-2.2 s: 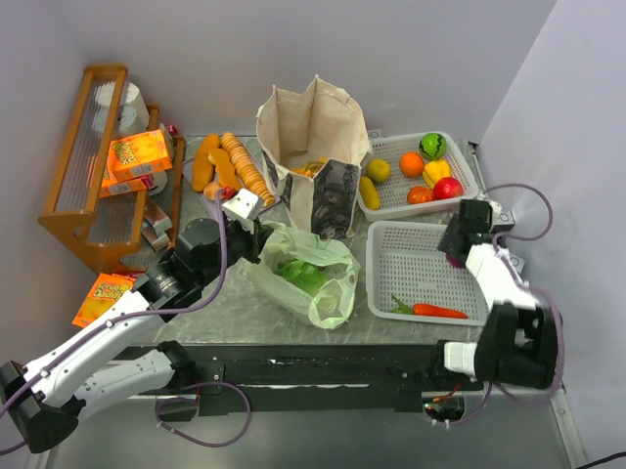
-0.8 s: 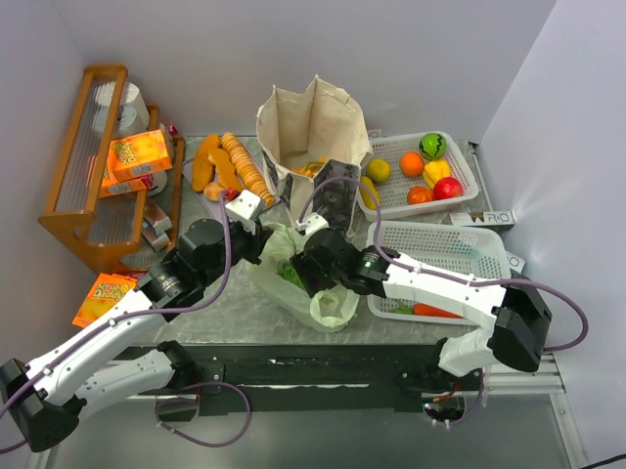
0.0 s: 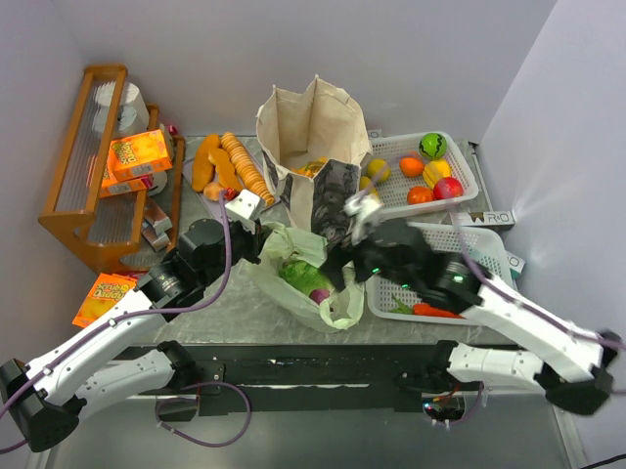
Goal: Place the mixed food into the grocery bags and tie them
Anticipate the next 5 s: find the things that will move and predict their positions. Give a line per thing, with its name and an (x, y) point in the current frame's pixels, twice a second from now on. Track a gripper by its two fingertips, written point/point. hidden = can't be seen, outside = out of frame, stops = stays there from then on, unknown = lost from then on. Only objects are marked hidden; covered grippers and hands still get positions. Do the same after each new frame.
carrot with green leaves: (430, 310) (430, 310) (430, 310) (427, 302) (410, 257) (365, 242) (318, 240) (322, 262) (334, 270) (328, 283) (335, 280)
robot's right gripper: (321, 265)/(350, 245) (390, 283)/(419, 284) (384, 299)/(412, 298) (400, 304)/(405, 304) (415, 252)/(415, 252) (362, 222)/(362, 222) (316, 225)/(316, 225) (327, 250)/(327, 250) (326, 255)/(326, 255) (302, 276)/(302, 276) (334, 229)/(364, 219)

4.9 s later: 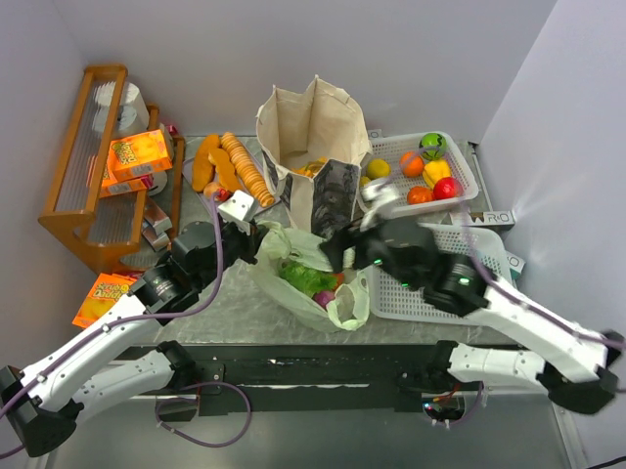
purple onion: (324, 299) (323, 299) (323, 299) (323, 299) (323, 299) (323, 299) (324, 300) (331, 307) (338, 316) stops
carrot with green leaves: (335, 280) (335, 279) (335, 279) (335, 279) (335, 279) (335, 279) (335, 281) (338, 287) (346, 294) stops
red apple: (448, 190) (448, 190) (448, 190) (447, 190) (443, 184) (399, 189) (316, 236) (314, 279) (324, 291) stops
small toy watermelon: (433, 147) (433, 147) (433, 146) (432, 146) (425, 149) (421, 159) (424, 163) stops
round orange: (412, 164) (412, 164) (411, 164) (411, 164) (405, 170) (401, 175) stops
robot's left gripper: (268, 227)/(268, 227) (268, 226)/(268, 226) (268, 227)/(268, 227) (269, 227)/(269, 227) (269, 227)/(269, 227) (268, 227)/(268, 227) (263, 225)/(263, 225) (254, 222)/(254, 222) stops
robot's right gripper: (319, 244)/(348, 231) (395, 174)/(426, 179) (434, 159)/(463, 164) (433, 183)/(461, 185) (433, 190)/(456, 191) (407, 153)/(435, 153) (294, 255)/(315, 241) (308, 293)/(330, 278) (305, 294)/(332, 273) (347, 212)/(380, 203) (400, 162)/(430, 165)

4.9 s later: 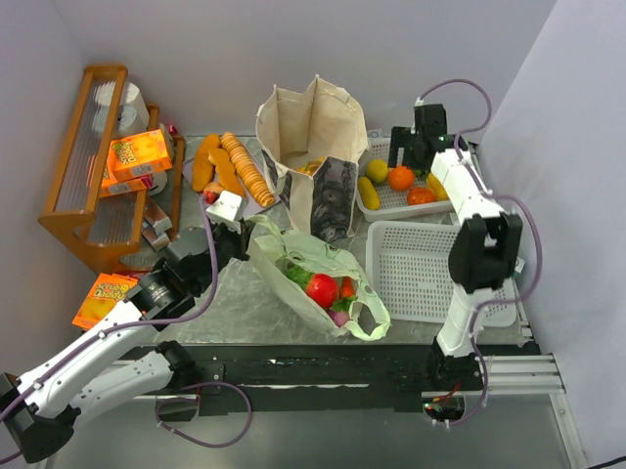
purple onion: (338, 316) (339, 316) (339, 317) (339, 317) (339, 317) hidden hidden (334, 320) (332, 323) (330, 326) (329, 328)
red apple: (322, 289) (322, 289) (322, 289) (322, 289) (321, 289) (317, 288) (305, 285) (291, 281) (284, 279) stops
yellow bell pepper: (440, 184) (440, 184) (441, 181) (442, 158) (353, 207) (344, 289) (345, 308) (350, 307) (350, 308) (346, 310) (344, 311)
green lettuce: (306, 279) (306, 279) (306, 279) (306, 279) (306, 279) (305, 279) (307, 281) (308, 283) (310, 287) stops
robot's right gripper: (394, 165)/(424, 167) (428, 170)/(456, 173) (427, 183)/(452, 184) (431, 158)/(458, 159) (335, 218)/(362, 207) (321, 302)/(343, 284) (345, 312)/(370, 297) (321, 302)/(352, 283) (353, 309)/(381, 287) (362, 340)/(387, 318) (349, 348)/(369, 323)

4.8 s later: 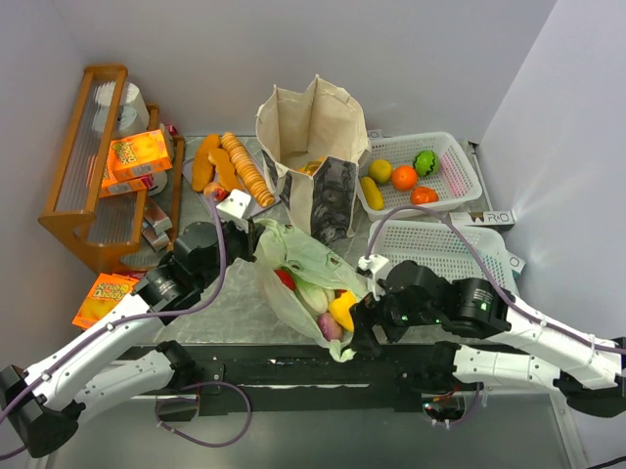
purple onion: (330, 327) (329, 328) (330, 330) hidden hidden (317, 271) (277, 237) (266, 260) stops
carrot with green leaves: (340, 294) (339, 295) hidden (330, 270) hidden hidden hidden hidden hidden hidden hidden
yellow bell pepper: (344, 311) (344, 311) (342, 315) hidden hidden hidden (299, 220) (304, 247) stops
light green plastic bag: (309, 286) (309, 287) (307, 285) (310, 274) (314, 253) (318, 274) (298, 251) (297, 267) stops
green lettuce: (310, 291) (309, 292) (308, 293) (311, 274) hidden hidden hidden (289, 273) stops
robot's left gripper: (264, 225)/(264, 225) (266, 226)/(266, 226) (268, 227)/(268, 227) (267, 225)/(267, 225) (244, 161)/(244, 161) (258, 211)/(258, 211) (235, 197)/(235, 197) (261, 217)/(261, 217) (262, 215)/(262, 215) (265, 217)/(265, 217) (248, 212)/(277, 226)
robot's right gripper: (352, 346)/(373, 323) (347, 357)/(361, 327) (349, 377)/(360, 341) (365, 335)/(365, 335) (380, 185)/(380, 185) (339, 197)/(339, 197) (339, 174)/(339, 174) (325, 201)/(328, 197) (323, 208)/(347, 172) (262, 230)/(273, 199) (266, 204)/(266, 204)

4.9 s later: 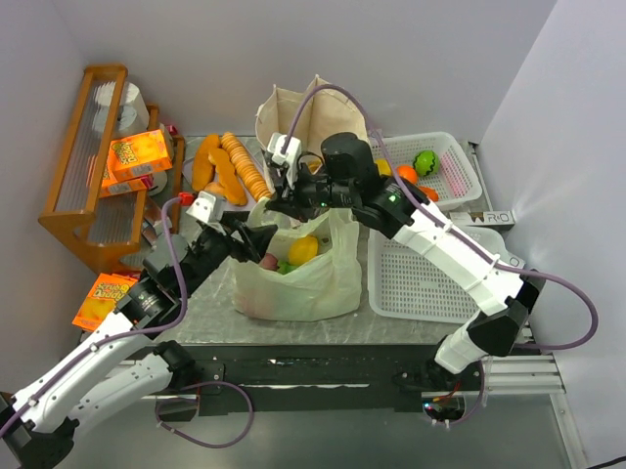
yellow bell pepper: (303, 250) (303, 251) (302, 253) hidden hidden hidden hidden hidden hidden (313, 257) (314, 262)
green lettuce: (291, 272) hidden hidden hidden hidden hidden hidden hidden hidden (304, 270) (305, 273)
robot's left gripper: (250, 212)/(276, 225) (258, 201)/(289, 222) (278, 220)/(284, 224) (286, 223)/(286, 223) (272, 225)/(272, 225) (271, 229)/(271, 229) (270, 228)/(270, 228) (249, 222)/(249, 222) (248, 228)/(248, 228) (298, 216)/(298, 216) (319, 237)/(319, 237)
robot's right gripper: (266, 205)/(266, 205) (265, 199)/(265, 199) (271, 195)/(271, 195) (269, 194)/(271, 188) (338, 203)/(370, 179) (336, 229)/(366, 211) (332, 208)/(357, 188) (358, 198)/(358, 198) (371, 230)/(371, 230) (336, 230)/(336, 230) (319, 233)/(319, 233)

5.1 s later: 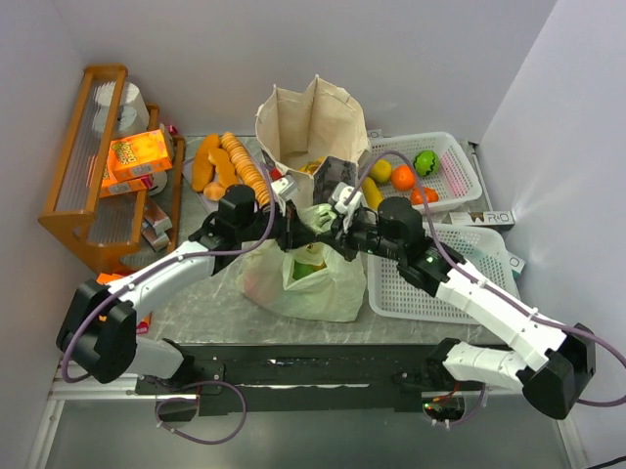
robot's left gripper: (320, 238)/(320, 238) (309, 242)/(317, 253) (307, 239)/(315, 254) (314, 243)/(316, 249) (315, 246)/(315, 246) (312, 243)/(312, 243) (312, 246)/(312, 246) (313, 247)/(313, 247) (303, 234)/(317, 255) (297, 207)/(318, 235) (305, 213)/(313, 222)
robot's right gripper: (317, 237)/(317, 237) (315, 244)/(315, 244) (314, 247)/(314, 247) (314, 249)/(314, 249) (314, 254)/(317, 246) (329, 232)/(347, 209) (317, 211)/(334, 196) (312, 214)/(320, 206) (317, 215)/(317, 215) stops

